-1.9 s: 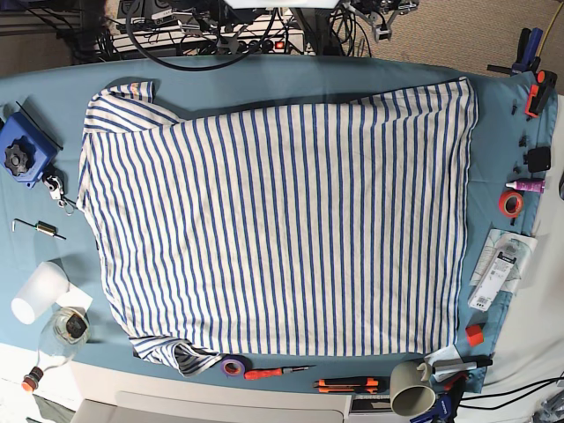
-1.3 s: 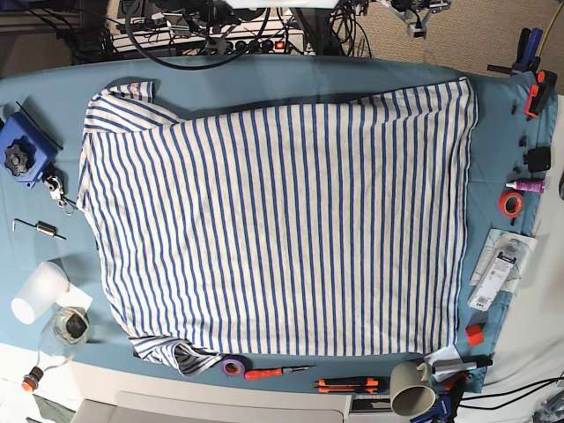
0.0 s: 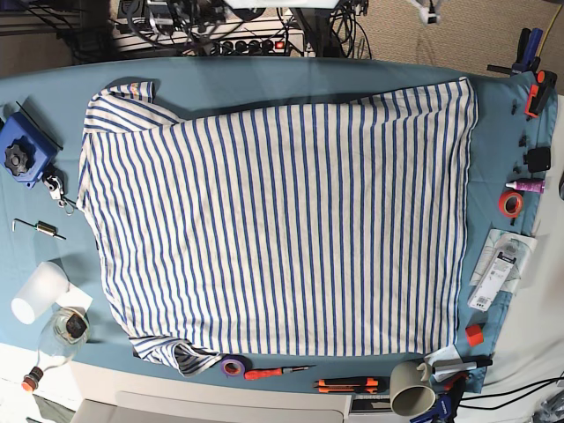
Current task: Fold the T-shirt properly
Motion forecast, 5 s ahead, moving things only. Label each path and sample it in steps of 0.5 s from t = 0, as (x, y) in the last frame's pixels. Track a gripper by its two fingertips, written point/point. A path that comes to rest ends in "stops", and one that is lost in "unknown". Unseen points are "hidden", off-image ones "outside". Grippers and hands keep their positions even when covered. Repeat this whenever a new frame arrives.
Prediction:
robot's left gripper: outside outside outside (447, 14)/(446, 13) (447, 44)/(446, 44) (458, 62)/(443, 57) (458, 62)/(443, 57) (459, 67)/(444, 62) (458, 66)/(444, 61) (458, 67)/(444, 62) (460, 97)/(446, 92)
robot's right gripper: (229, 1)/(222, 1) outside outside (198, 5)/(189, 10) (183, 45)/(174, 51) (175, 70)/(165, 75) (146, 94)/(123, 100) (82, 101)/(62, 98) (110, 90)/(93, 86) (123, 102)/(110, 97) (124, 100)/(110, 96)

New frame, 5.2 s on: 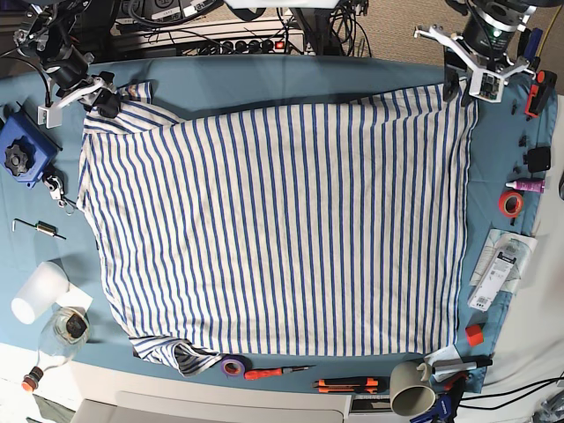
blue and white striped T-shirt: (282, 226) (282, 226) (282, 226) (282, 226) (282, 226) (281, 226) (270, 207) (263, 192) (270, 189) (276, 186) (279, 191)
robot's left gripper: (461, 106)/(446, 101) (469, 123)/(446, 115) (484, 127)/(456, 123) (477, 112)/(453, 112) (461, 111)/(458, 111) (453, 104)/(451, 104) (468, 101)/(465, 100) (485, 84)/(482, 84) (490, 72)/(487, 72) (507, 74)/(505, 74) (511, 115)/(508, 115)
robot's right gripper: (124, 100)/(110, 96) (123, 100)/(109, 96) (123, 100)/(109, 96) (123, 100)/(109, 96) (118, 97)/(113, 96) (117, 97)/(116, 96) (73, 109)/(72, 109) (55, 83)/(53, 83) (62, 72)/(60, 71) (70, 71)/(69, 71) (84, 110)/(82, 109)

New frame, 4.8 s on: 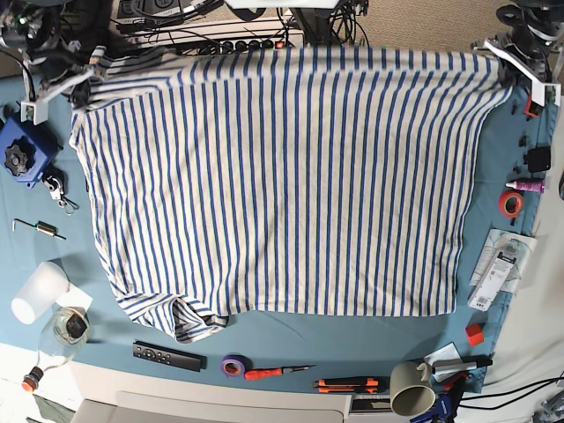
blue and white striped T-shirt: (280, 184) (277, 201) (275, 218) (274, 222) (274, 222) (272, 224) (271, 227) (270, 229) (269, 230) stops
robot's left gripper: (509, 87)/(506, 87) (516, 131)/(513, 131) (486, 167)/(483, 167) (485, 181)/(483, 181) (494, 194)/(491, 193) (482, 216)/(479, 216) (480, 224)/(478, 224) (459, 230)/(456, 229) (462, 242)/(459, 242) (462, 245)/(459, 245) (461, 248)/(444, 243)
robot's right gripper: (89, 91)/(87, 91) (80, 120)/(78, 120) (70, 146)/(68, 145) (77, 153)/(75, 152) (69, 167)/(67, 166) (75, 179)/(73, 178) (87, 209)/(86, 208) (81, 211)/(79, 210) (78, 216)/(77, 215) (82, 222)/(81, 222) (83, 231)/(74, 228)

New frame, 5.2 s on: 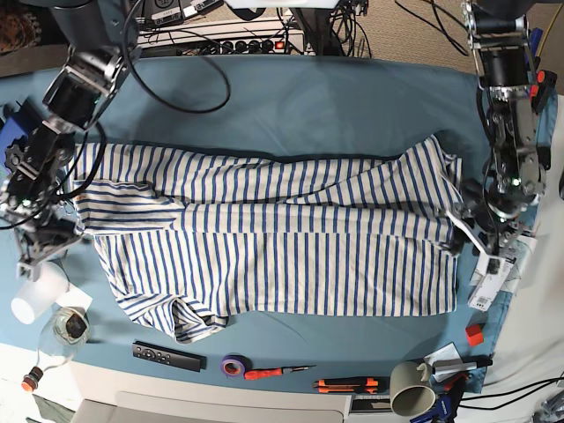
blue and white striped T-shirt: (267, 234) (267, 234) (267, 234) (267, 234) (267, 234) (267, 234) (267, 234) (268, 234) (273, 232) (279, 227) (287, 210)
robot's left gripper: (474, 257)/(454, 254) (479, 260)/(457, 259) (486, 228)/(459, 225) (497, 209)/(473, 209) (470, 193)/(446, 194) (468, 192)/(444, 194) (459, 191)/(435, 193) (453, 189)/(438, 190) (447, 183)/(445, 183) (462, 169)/(460, 169) (465, 146)/(463, 146)
robot's right gripper: (68, 245)/(59, 242) (63, 243)/(54, 240) (76, 237)/(61, 232) (63, 216)/(52, 207) (70, 174)/(60, 166) (63, 180)/(53, 171) (84, 171)/(75, 162) (99, 173)/(93, 166) (104, 164)/(103, 163) (113, 161)/(112, 160) (98, 130)/(96, 129)

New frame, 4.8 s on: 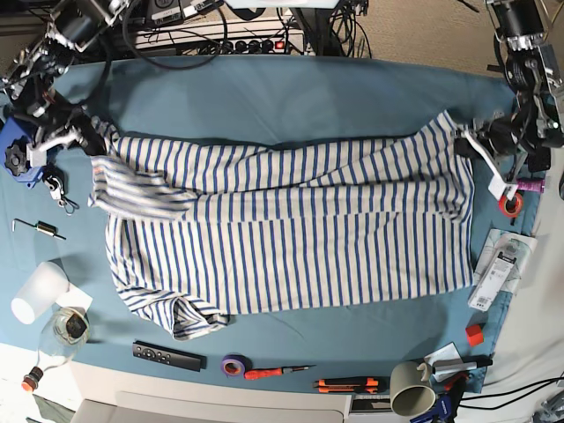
blue and white striped T-shirt: (282, 222) (295, 191) (300, 179) stops
robot's left gripper: (460, 154)/(458, 154) (496, 132)/(494, 132) (501, 121)/(499, 121) (504, 123)/(502, 123) (509, 125)/(494, 123) (537, 169)/(520, 167) (535, 193)/(518, 191) (527, 185)/(510, 182) stops
robot's right gripper: (108, 144)/(107, 143) (98, 109)/(97, 108) (96, 101)/(95, 100) (95, 100)/(93, 99) (95, 104)/(87, 101) (48, 127)/(40, 123) (59, 180)/(49, 178) (113, 257)/(101, 258) (149, 278)/(136, 281) (186, 277)/(173, 281) (177, 269)/(176, 269)

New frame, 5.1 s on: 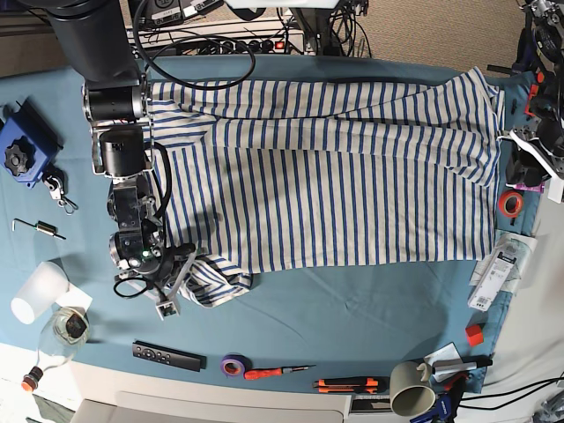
blue and white striped T-shirt: (299, 177) (299, 178) (299, 178) (299, 178) (299, 178) (299, 179) (300, 180) (298, 172) (295, 161) (294, 152) (296, 147)
robot's left gripper: (526, 187)/(509, 184) (521, 199)/(520, 198) (505, 247)/(485, 241) (495, 258)/(477, 254) (497, 246)/(476, 242) (480, 242)/(478, 242) (482, 254)/(480, 254) (501, 251)/(499, 251) (494, 224)/(492, 223) (492, 205)/(490, 205) (524, 181)/(522, 180)
robot's right gripper: (174, 270)/(174, 270) (166, 300)/(166, 300) (164, 280)/(164, 280) (164, 279)/(163, 279) (164, 277)/(163, 277) (164, 277)/(163, 277) (160, 297)/(159, 297) (153, 272)/(152, 272) (144, 232)/(143, 232) (107, 193)/(106, 193) (74, 161)/(73, 161)

